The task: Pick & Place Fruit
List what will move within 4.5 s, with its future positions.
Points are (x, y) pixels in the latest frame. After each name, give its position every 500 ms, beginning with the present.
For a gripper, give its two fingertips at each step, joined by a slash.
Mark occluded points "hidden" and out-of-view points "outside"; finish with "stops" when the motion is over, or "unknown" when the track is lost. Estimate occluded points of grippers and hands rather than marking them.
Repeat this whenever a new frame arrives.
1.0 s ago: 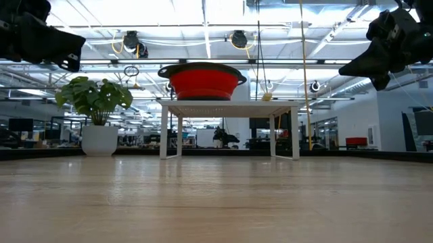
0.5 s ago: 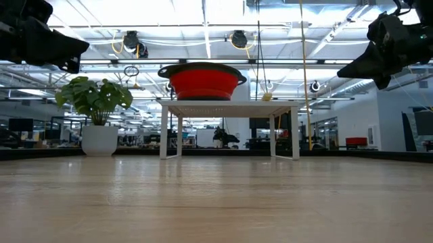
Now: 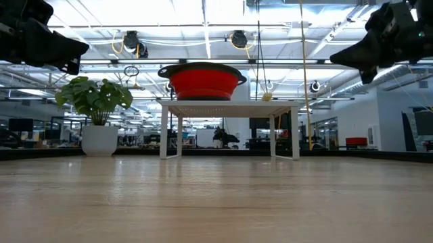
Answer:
robot's right gripper: (332, 60)/(332, 60) (332, 83)/(332, 83) (332, 89)/(332, 89) (329, 72)/(329, 72) stops

